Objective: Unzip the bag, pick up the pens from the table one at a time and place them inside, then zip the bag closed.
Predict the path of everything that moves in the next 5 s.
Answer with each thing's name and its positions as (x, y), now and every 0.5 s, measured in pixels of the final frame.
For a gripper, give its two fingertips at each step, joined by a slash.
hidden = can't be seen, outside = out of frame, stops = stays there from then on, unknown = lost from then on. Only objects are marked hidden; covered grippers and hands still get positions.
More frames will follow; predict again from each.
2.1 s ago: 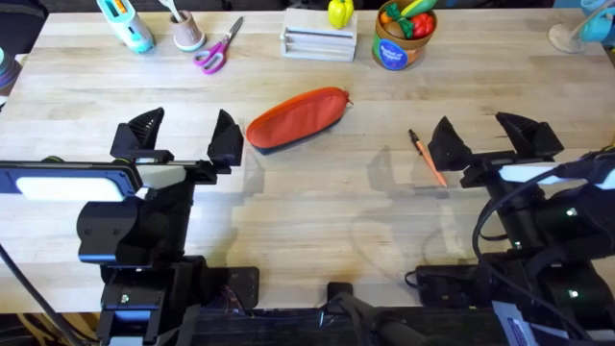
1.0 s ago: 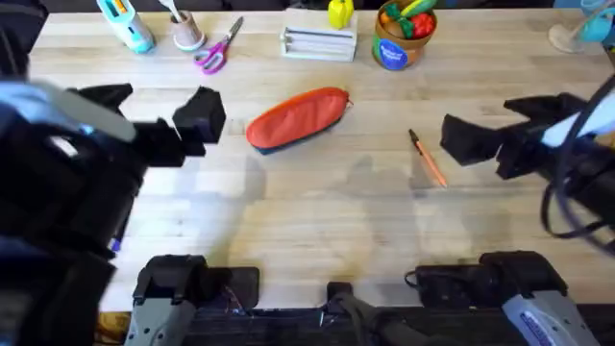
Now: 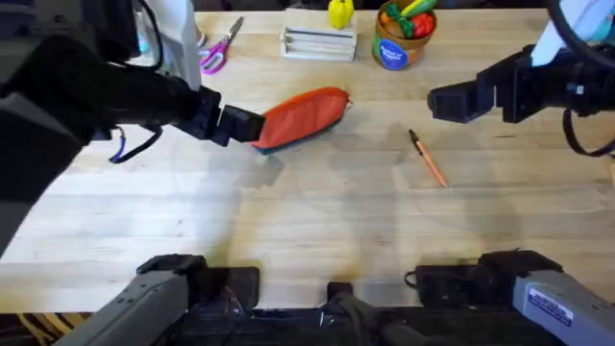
robot's left gripper: (213, 100)/(256, 119) (248, 111)/(281, 131) (250, 113)/(284, 130) (250, 118)/(283, 135) (258, 121)/(275, 131) (269, 124)/(270, 125) stops
robot's right gripper: (431, 93)/(479, 72) (432, 78)/(482, 55) (432, 76)/(482, 53) (432, 76)/(482, 52) (428, 80)/(475, 58) (406, 97)/(443, 74) (368, 121)/(375, 76) (347, 119)/(349, 77) (346, 122)/(348, 82) (344, 109)/(346, 77) (347, 96)/(347, 93)

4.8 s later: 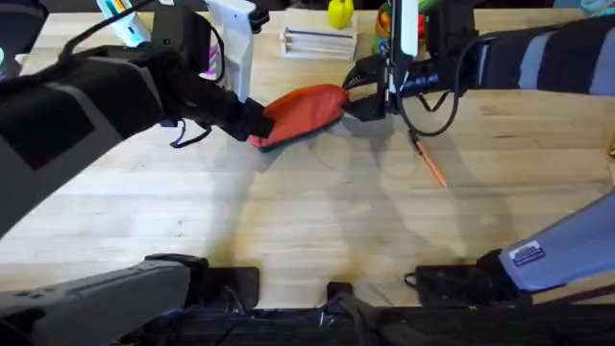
robot's left gripper: (269, 124)/(270, 124) (269, 123)/(270, 124) (269, 123)/(269, 123) (269, 124)/(269, 124) (269, 123)/(270, 123) (266, 122)/(272, 125) (250, 114)/(283, 133) (221, 114)/(257, 134) (201, 115)/(241, 134) stops
robot's right gripper: (341, 104)/(342, 90) (349, 94)/(349, 94) (345, 85)/(345, 85) (301, 96)/(301, 96) (269, 110)/(269, 110) (302, 128)/(296, 80) (307, 112)/(309, 62) (313, 82)/(325, 34) (325, 88)/(320, 32) (315, 79)/(315, 79) (310, 92)/(310, 92)

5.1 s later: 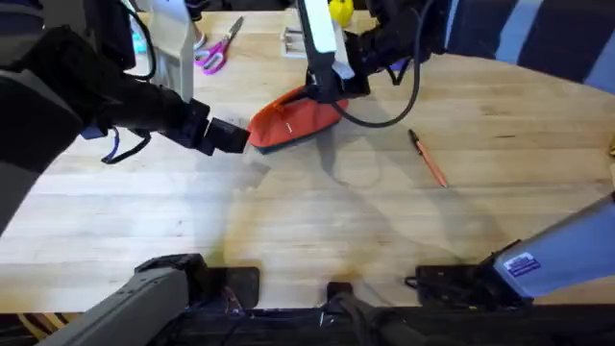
orange pen: (428, 158) (428, 158) (428, 158) (428, 158) (428, 158) (428, 158) (428, 158) (421, 148) (406, 126) hidden hidden
robot's right gripper: (305, 91)/(305, 91) (298, 104)/(298, 104) (303, 134)/(292, 96) (309, 132)/(298, 87) (359, 90)/(378, 43) (415, 107)/(456, 88) (399, 150)/(434, 135) (416, 136)/(417, 136) (385, 86)/(385, 86) (292, 70)/(292, 69) (289, 101)/(289, 101)

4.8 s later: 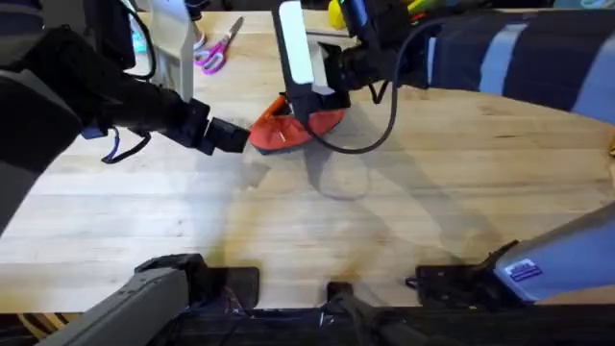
robot's left gripper: (200, 115)/(240, 134) (200, 115)/(240, 134) (200, 115)/(240, 134) (200, 115)/(240, 134) (206, 125)/(236, 152) (230, 128)/(248, 158) (238, 133)/(253, 163) (239, 132)/(254, 163) (240, 132)/(254, 162) (245, 127)/(259, 157) (264, 118)/(276, 150)
robot's right gripper: (288, 97)/(288, 96) (295, 113)/(295, 112) (286, 119)/(284, 112) (291, 134)/(277, 90) (274, 106)/(290, 60) (266, 137)/(301, 122) (247, 136)/(284, 127) (251, 123)/(276, 119) (262, 120)/(265, 120) (262, 112)/(262, 112) (262, 110)/(263, 110)

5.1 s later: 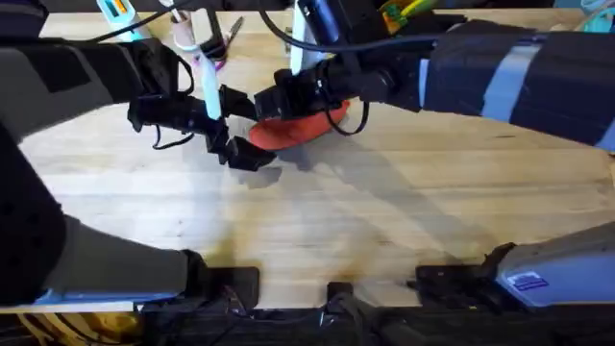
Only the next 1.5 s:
robot's left gripper: (267, 120)/(278, 151) (272, 132)/(272, 132) stops
robot's right gripper: (263, 110)/(263, 110) (267, 108)/(267, 108) (367, 60)/(367, 60) (359, 39)/(391, 53)

